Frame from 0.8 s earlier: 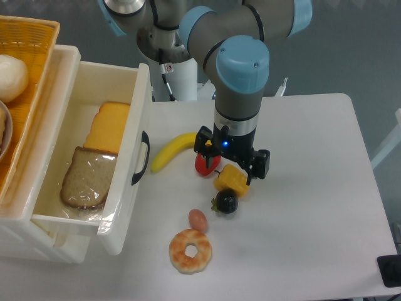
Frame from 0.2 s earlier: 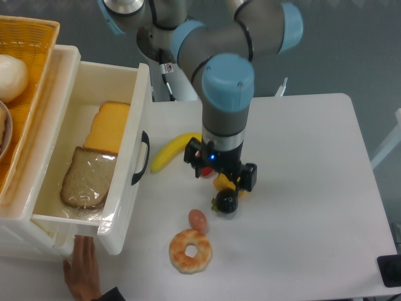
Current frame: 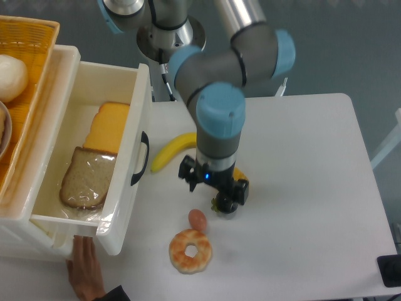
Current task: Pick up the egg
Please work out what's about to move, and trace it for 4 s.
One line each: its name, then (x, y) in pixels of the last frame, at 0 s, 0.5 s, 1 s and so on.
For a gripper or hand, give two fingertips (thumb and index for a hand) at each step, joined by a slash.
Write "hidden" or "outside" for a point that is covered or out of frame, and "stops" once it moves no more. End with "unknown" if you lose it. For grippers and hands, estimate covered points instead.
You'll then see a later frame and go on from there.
human hand: (68, 260)/(76, 236) (64, 262)/(72, 237) (70, 271)/(78, 238) outside outside outside outside outside outside
gripper: (229, 201)/(195, 185) (217, 221)/(185, 206) (216, 221)/(183, 214) (219, 219)/(186, 216) (217, 220)/(184, 216) (210, 221)/(183, 217) (204, 220)/(189, 218) (203, 221)/(193, 219) (202, 218)/(193, 211)

